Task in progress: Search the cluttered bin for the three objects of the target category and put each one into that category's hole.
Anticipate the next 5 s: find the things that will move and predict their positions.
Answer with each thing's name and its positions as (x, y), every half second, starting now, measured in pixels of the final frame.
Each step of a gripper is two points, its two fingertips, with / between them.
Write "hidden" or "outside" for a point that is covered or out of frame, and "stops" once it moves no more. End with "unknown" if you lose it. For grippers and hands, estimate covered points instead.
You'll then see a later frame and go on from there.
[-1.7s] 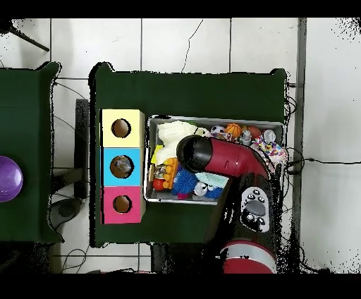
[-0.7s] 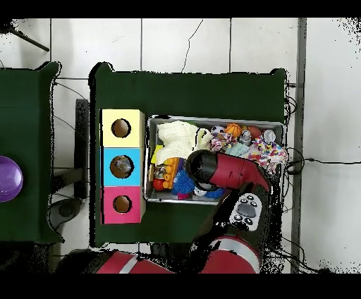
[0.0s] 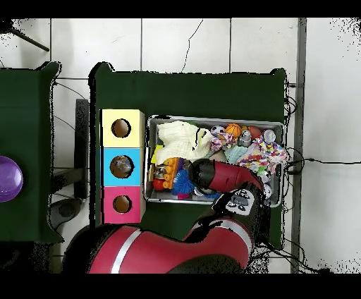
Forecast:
light blue cloth: (219, 168) (219, 168) (219, 168) (219, 167) (218, 166) (216, 165) (213, 165) (208, 163) hidden hidden hidden
gripper: (219, 177)/(229, 181) (224, 176)/(232, 181) (230, 178)/(230, 178) (224, 173)/(224, 173) (219, 172)/(219, 172) (210, 167)/(210, 167) (204, 165)/(204, 165) (200, 163)/(200, 163) (196, 169)/(196, 169) (186, 148)/(186, 148) (185, 128)/(185, 128)

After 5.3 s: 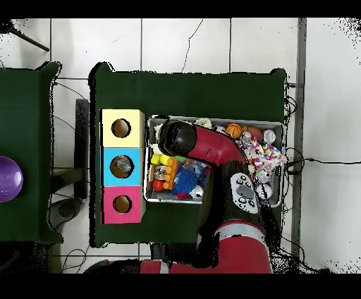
gripper: (178, 130)/(178, 130) (167, 132)/(171, 135) (162, 135)/(172, 140) (167, 137)/(177, 142) (173, 130)/(184, 136) (178, 127)/(188, 133) (179, 149)/(189, 155) (190, 163)/(200, 169) (200, 169)/(209, 175) (203, 174)/(211, 180) (205, 171)/(214, 177)

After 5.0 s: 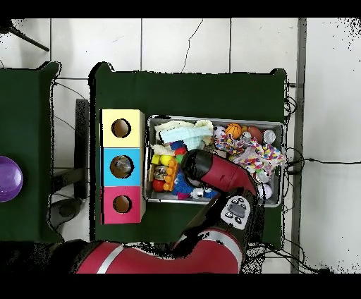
gripper: (205, 171)/(214, 177) (204, 167)/(212, 174) (202, 165)/(209, 173) (199, 164)/(206, 172) (197, 164)/(203, 172) (199, 164)/(202, 169) (202, 167)/(202, 167) (201, 175)/(201, 175) (198, 191)/(198, 191) (199, 185)/(199, 185) (212, 158)/(212, 158)

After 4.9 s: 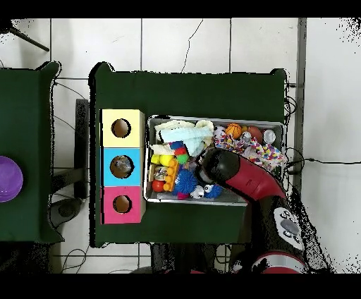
gripper: (209, 165)/(209, 165) (211, 154)/(211, 154) (204, 157)/(204, 157) (204, 159)/(204, 159) (205, 160)/(205, 160) (202, 165)/(202, 165) (202, 169)/(202, 169) (210, 144)/(210, 144) (210, 136)/(210, 136) (202, 150)/(202, 150) (196, 157)/(196, 157)

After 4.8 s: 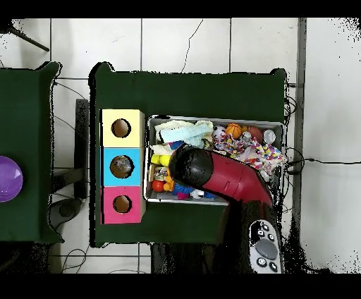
gripper: (197, 154)/(197, 154) (201, 160)/(201, 160) (212, 158)/(215, 160) (206, 163)/(215, 170) (201, 168)/(209, 175) (204, 166)/(211, 175) (214, 166)/(219, 175) (211, 169)/(216, 179) (202, 169)/(206, 179) (192, 168)/(196, 178) (196, 163)/(200, 173)

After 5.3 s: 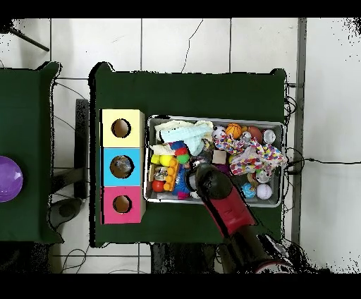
clear plastic bottle: (196, 166) (196, 166) (196, 165) (196, 164) (195, 164) (194, 164) (191, 172) (191, 177) (197, 174) (198, 171) hidden
gripper: (197, 163)/(200, 173) (201, 163)/(204, 173) (202, 162)/(206, 171) (203, 161)/(206, 170) (202, 163)/(204, 168) (202, 163)/(204, 168) (200, 170)/(203, 175) (205, 174)/(207, 178) (210, 171)/(213, 176) (203, 169)/(206, 174) (187, 172)/(191, 177)

